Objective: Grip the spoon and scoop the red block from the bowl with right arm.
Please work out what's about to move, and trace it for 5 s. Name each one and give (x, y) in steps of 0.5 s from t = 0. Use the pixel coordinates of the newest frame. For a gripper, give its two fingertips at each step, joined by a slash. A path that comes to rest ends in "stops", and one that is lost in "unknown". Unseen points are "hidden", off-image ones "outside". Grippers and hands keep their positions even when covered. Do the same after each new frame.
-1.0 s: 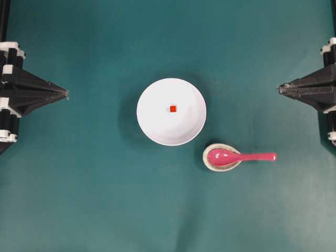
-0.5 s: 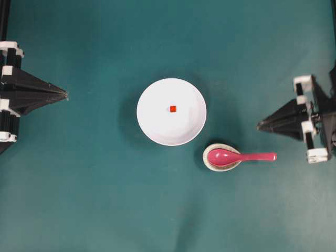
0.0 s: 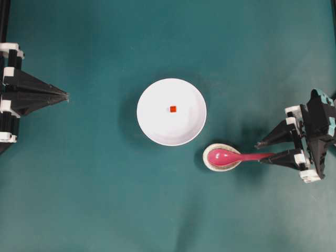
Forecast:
pink spoon: (240, 157) (240, 157) (240, 157) (236, 158) (206, 128) (195, 111) (197, 104) (188, 106) (177, 105) (183, 111) (197, 117)
small red block: (173, 109) (173, 109) (173, 109) (173, 109) (173, 109) (173, 109) (173, 109) (164, 109) (163, 116) (172, 119) (172, 118)
robot's left gripper: (62, 96)/(62, 101) (63, 97)/(62, 102) (63, 97)/(63, 102) (64, 98)/(63, 103) (53, 89)/(53, 94) stops
robot's right gripper: (265, 167)/(260, 139) (263, 168)/(261, 141) (261, 166)/(259, 140) (258, 165)/(256, 146) (229, 137)/(229, 118) (214, 114)/(216, 97) (211, 102)/(214, 85) (204, 110)/(207, 93) (190, 107)/(193, 90) (185, 110)/(187, 92) (208, 119)/(210, 101)

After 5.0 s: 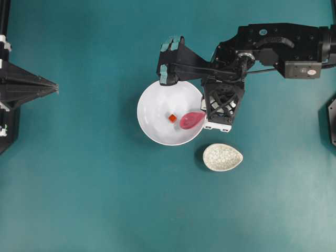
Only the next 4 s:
pink spoon: (197, 118) (190, 115) (175, 110) (168, 107) (172, 108) (179, 112) (186, 109) (193, 103) (197, 99)
small red block: (172, 119) (167, 112) (156, 107) (147, 104) (151, 106) (158, 109) (165, 107) (173, 101) (177, 97)
white bowl: (171, 112) (171, 112) (170, 111) (164, 108) (165, 109) (169, 111) stops
robot's right gripper: (208, 119)/(210, 101) (200, 119)/(203, 101) (187, 112)/(190, 94) (178, 108)/(182, 90) (185, 115)/(189, 97) (192, 122)/(197, 105) (204, 117)/(208, 99) (220, 111)/(223, 92) (222, 110)/(225, 89)

